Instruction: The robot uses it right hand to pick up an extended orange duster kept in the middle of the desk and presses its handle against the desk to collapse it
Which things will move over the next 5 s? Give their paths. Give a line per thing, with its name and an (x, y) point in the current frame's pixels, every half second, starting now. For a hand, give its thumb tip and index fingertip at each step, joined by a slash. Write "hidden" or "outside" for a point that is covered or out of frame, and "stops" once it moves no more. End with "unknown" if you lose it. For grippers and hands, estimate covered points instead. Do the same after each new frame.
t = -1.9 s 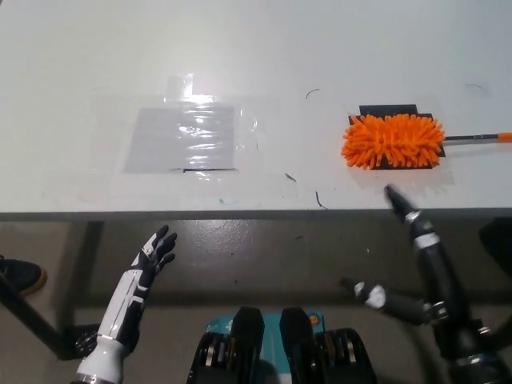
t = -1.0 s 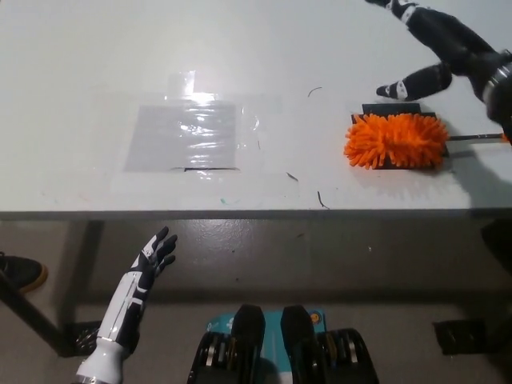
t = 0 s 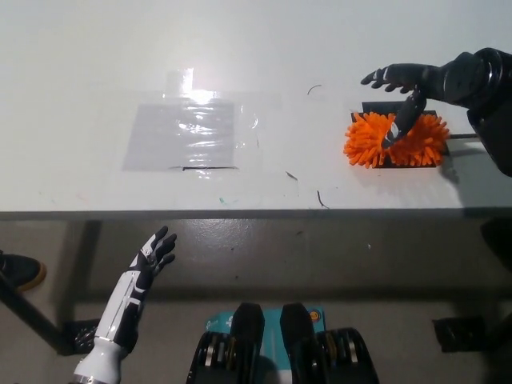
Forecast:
orange duster: (418, 141) (418, 141) (417, 142) (413, 143) (408, 137) (424, 87) (465, 4) (488, 3) (429, 8) (408, 4) (402, 12)
left robot hand: (174, 256)/(166, 227) (173, 255)/(166, 227) (173, 255)/(166, 226) (174, 255)/(167, 226) (175, 253)/(167, 223) (175, 246)/(167, 217) stops
right robot hand: (384, 146)/(362, 82) (395, 164)/(372, 102) (389, 163)/(368, 110) (377, 149)/(361, 106) (374, 130)/(373, 86) (401, 78)/(386, 30) (452, 0)/(440, 0) outside outside outside outside

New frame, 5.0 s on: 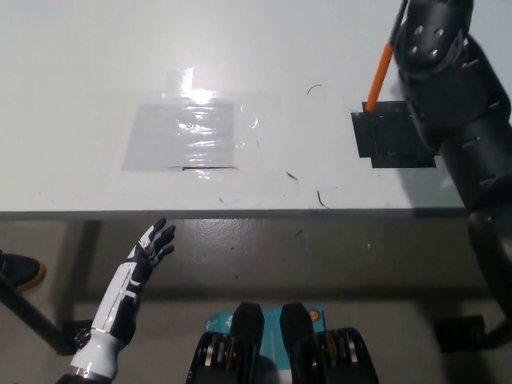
orange duster: (402, 12) (413, 34) (427, 60) (430, 76) (406, 66) (406, 23) (398, 10) (382, 64) (371, 100) (364, 105) (364, 105)
left robot hand: (173, 248)/(165, 218) (173, 249)/(165, 220) (173, 250)/(164, 221) (173, 249)/(164, 220) (173, 249)/(164, 220) (173, 248)/(165, 220) (173, 247)/(165, 218) (174, 248)/(165, 219) (174, 250)/(165, 222) (174, 254)/(165, 224) (174, 259)/(165, 228)
right robot hand: outside outside (429, 17)/(446, 13) (422, 45)/(432, 35) (392, 43)/(394, 33) (391, 14)/(396, 10) (376, 13)/(376, 0) (359, 69)/(345, 23) (352, 104)/(333, 40) (342, 86)/(337, 22) (387, 115)/(383, 37)

